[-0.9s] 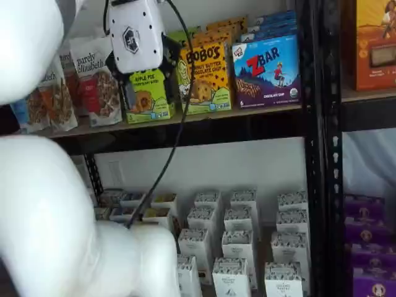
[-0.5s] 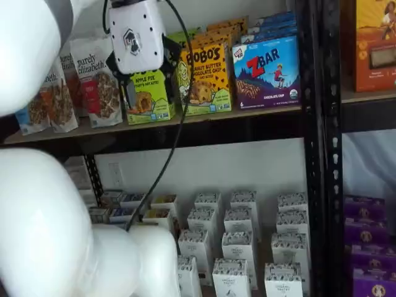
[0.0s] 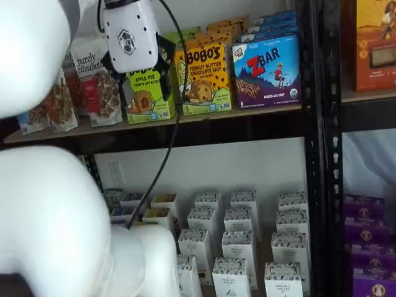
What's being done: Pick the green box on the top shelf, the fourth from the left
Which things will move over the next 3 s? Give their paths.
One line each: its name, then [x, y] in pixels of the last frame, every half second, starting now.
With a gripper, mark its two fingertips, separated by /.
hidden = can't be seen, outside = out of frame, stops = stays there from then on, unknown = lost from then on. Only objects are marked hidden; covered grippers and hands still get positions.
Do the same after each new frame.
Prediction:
white gripper with black fingers: [126, 107]/[166, 101] [123, 100]/[161, 93] [121, 94]/[157, 87] [118, 87]/[153, 81] [117, 80]/[151, 74] [115, 72]/[148, 65] [113, 64]/[145, 58]

